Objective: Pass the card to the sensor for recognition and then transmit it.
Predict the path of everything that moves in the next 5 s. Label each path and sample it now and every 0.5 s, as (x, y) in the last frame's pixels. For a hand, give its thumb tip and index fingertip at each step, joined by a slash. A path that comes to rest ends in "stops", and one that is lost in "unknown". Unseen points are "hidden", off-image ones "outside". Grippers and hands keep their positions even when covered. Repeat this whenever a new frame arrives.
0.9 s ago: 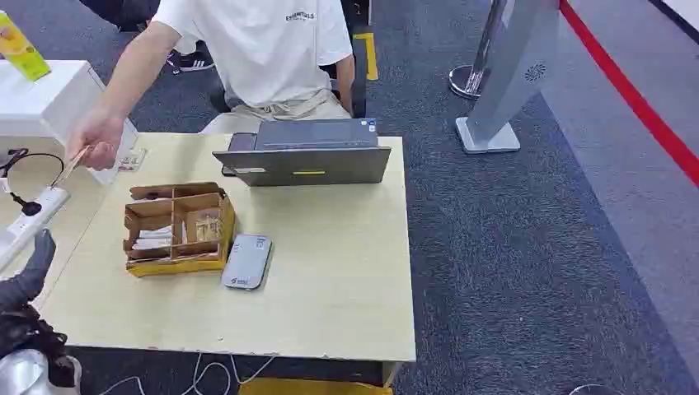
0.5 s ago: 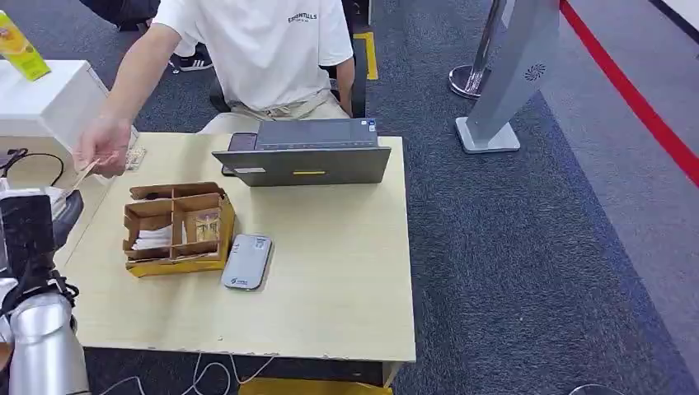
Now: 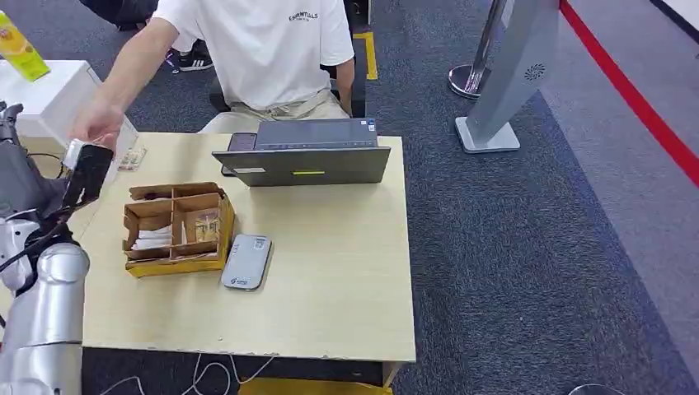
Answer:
tan printed card: (96, 143) (74, 103) (122, 105) (182, 162) (230, 210) (253, 231) hidden hidden (118, 53) (134, 59) (168, 146)
robot hand: (68, 175)/(17, 106) (79, 113)/(66, 96) (124, 113)/(115, 99) (184, 170)/(178, 156) (232, 214)/(229, 201) (257, 236)/(254, 223) (245, 227)/(241, 215) (187, 152)/(181, 137) (130, 76)/(120, 60) (132, 66)/(124, 49) (170, 103)/(148, 38)
human hand on the left: (81, 145)/(94, 146) (75, 100)/(83, 108) (185, 118)/(180, 127) (228, 125)/(222, 133) (239, 127)/(232, 135) (251, 127)/(244, 135) (243, 121)/(237, 130) (185, 96)/(181, 110) (127, 71)/(125, 90) (131, 63)/(130, 77) (161, 143)/(167, 150)

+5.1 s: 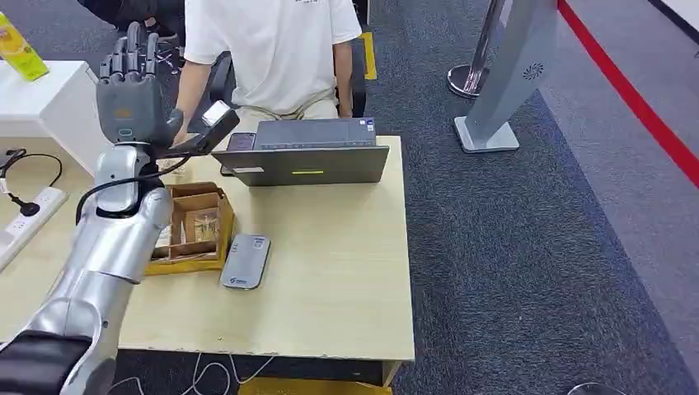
tan printed card: (176, 167) (179, 160) (180, 155) (181, 157) (182, 160) (183, 163) (185, 163) stops
tan card: hidden hidden hidden hidden hidden hidden hidden hidden hidden (161, 132) (105, 91)
robot hand: (178, 111)/(153, 35) (236, 285)/(229, 226) (198, 280)/(196, 217) (195, 276)/(190, 213) (192, 271)/(184, 210) (189, 266)/(178, 206) (187, 259)/(177, 226) (186, 252)/(180, 238) (179, 228)/(172, 215) (140, 138)/(125, 129) (95, 99)/(85, 84)
human hand on the left: (168, 164)/(175, 169) (167, 152)/(159, 154) (169, 151)/(163, 154) (170, 151)/(163, 154) (170, 151)/(163, 155) (170, 152)/(164, 155) (170, 151)/(163, 155) (168, 151)/(161, 154) (169, 148)/(162, 152) (159, 126)/(151, 132) (106, 86)/(105, 97)

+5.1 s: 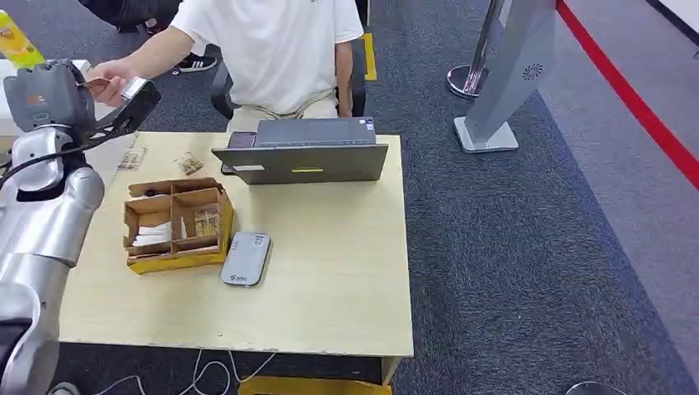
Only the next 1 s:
tan card: (94, 83) (130, 114) (158, 140)
robot hand: (86, 91)/(78, 75) (91, 188)/(52, 143) (95, 266)/(32, 196)
human hand on the left: (95, 77)/(96, 91) (133, 110)/(131, 121) (164, 136)/(159, 145)

